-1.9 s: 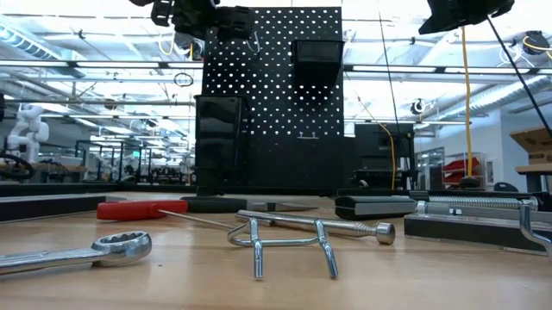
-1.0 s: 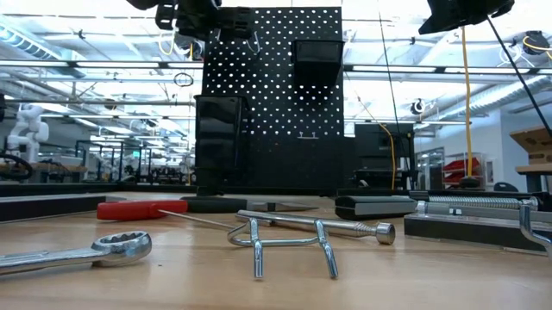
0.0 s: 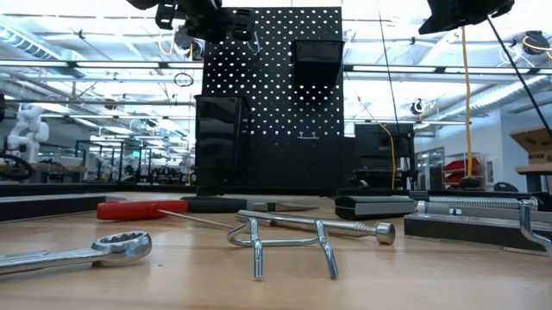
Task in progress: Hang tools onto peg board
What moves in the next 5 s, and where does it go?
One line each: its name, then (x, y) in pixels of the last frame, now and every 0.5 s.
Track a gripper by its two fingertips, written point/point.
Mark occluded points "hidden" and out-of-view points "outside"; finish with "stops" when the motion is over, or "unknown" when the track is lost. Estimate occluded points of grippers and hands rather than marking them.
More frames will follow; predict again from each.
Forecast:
robot's left gripper: (217, 39)/(219, 40) (218, 37)/(219, 37) (212, 20)/(212, 20) (203, 5)/(203, 5) (213, 4)/(213, 4) (210, 20)/(222, 24) (203, 48)/(221, 48) (201, 47)/(219, 43) (205, 40)/(221, 34) (207, 38)/(221, 32) (216, 30)/(216, 30)

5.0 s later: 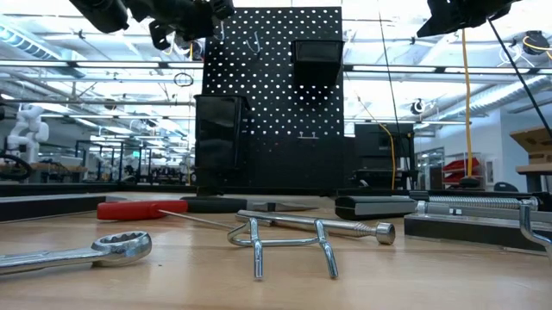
silver single peg hook: (218, 32) (219, 17) (221, 4) (218, 7) (215, 10) (190, 94) (176, 153) (176, 172) (205, 101) (216, 10) hidden
robot's left gripper: (216, 30)/(216, 30) (224, 3)/(225, 2) outside outside (209, 8)/(209, 8) (176, 116)/(177, 116) (193, 146)/(193, 145) (193, 155)/(193, 154) (214, 101)/(214, 101) outside outside
robot's right gripper: (419, 34)/(430, 31) (419, 34)/(430, 31) (419, 34)/(430, 31) (419, 34)/(430, 31) (413, 32)/(423, 31) (412, 31)/(422, 32) (395, 30)/(403, 35) (388, 19)/(394, 27) (382, 30)/(389, 37) (377, 49)/(385, 52) (374, 65)/(382, 65)

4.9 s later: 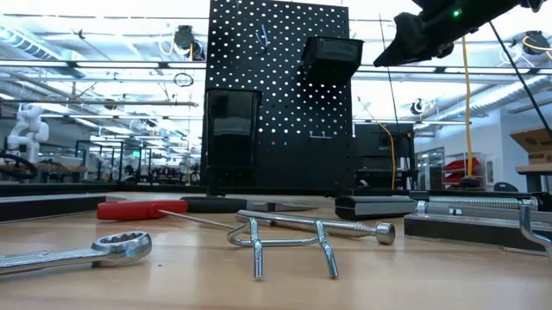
silver single peg hook: hidden (221, 15) (221, 18) (221, 19) (223, 18) (223, 20) (223, 21) (223, 22) (224, 25) (225, 31) (226, 34)

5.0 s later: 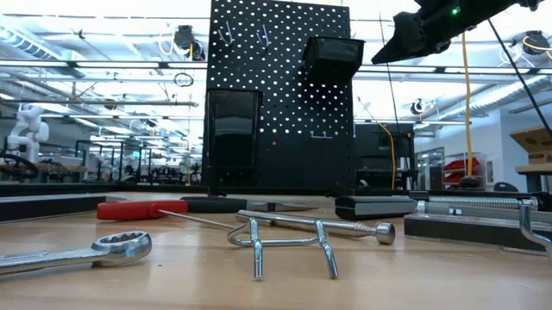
robot's left gripper: outside outside (164, 58)/(167, 55) outside (186, 30)/(180, 18) (194, 10)/outside (199, 24)/(193, 17) outside (189, 34)/(184, 27) (184, 39)/(172, 28) (178, 35)/(164, 23)
robot's right gripper: (372, 61)/(380, 60) (365, 41)/(368, 48) (359, 20)/(360, 40) outside (428, 97)/(428, 104) (476, 109)/(471, 125) (383, 94)/(380, 124) outside/(345, 45) (459, 74)/(424, 105) (477, 146)/(437, 171) (543, 174)/(476, 200)

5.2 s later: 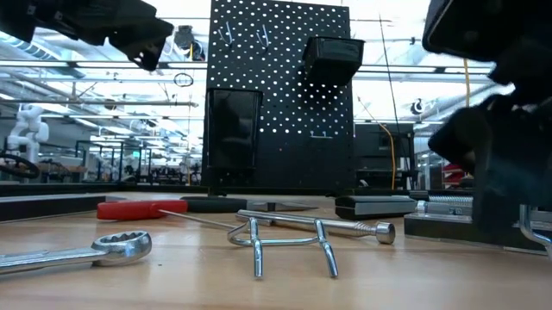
bent chrome peg hook: (538, 232) (536, 236) (436, 22) hidden (323, 35) hidden hidden hidden hidden hidden hidden
robot's left gripper: (169, 29)/(152, 15) (161, 21)/(143, 6) outside (199, 18)/(190, 12) (207, 29)/(199, 23) (201, 43)/(193, 36) (201, 43)/(192, 35) (203, 45)/(196, 38) stops
robot's right gripper: (547, 219)/(481, 232) (499, 266)/(494, 266) (391, 21)/(391, 22) outside (319, 31)/(319, 31) (319, 39)/(321, 40) outside (305, 24)/(302, 41) (362, 137)/(329, 142) (345, 117)/(307, 122) (351, 249)/(298, 231)

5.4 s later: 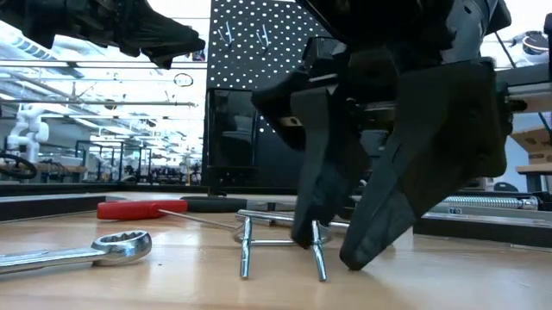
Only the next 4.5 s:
two-pronged chrome loop holder: (281, 245) (283, 206) (282, 94) hidden hidden (328, 18) (332, 23) (336, 27) hidden hidden
robot's right gripper: (334, 256)/(297, 241) (312, 234)/(311, 234) (311, 47)/(310, 47) outside (331, 12)/(331, 12) (332, 21)/(332, 21) (332, 21)/(332, 21) (333, 23)/(334, 24) (331, 21)/(336, 25) outside/(325, 0)

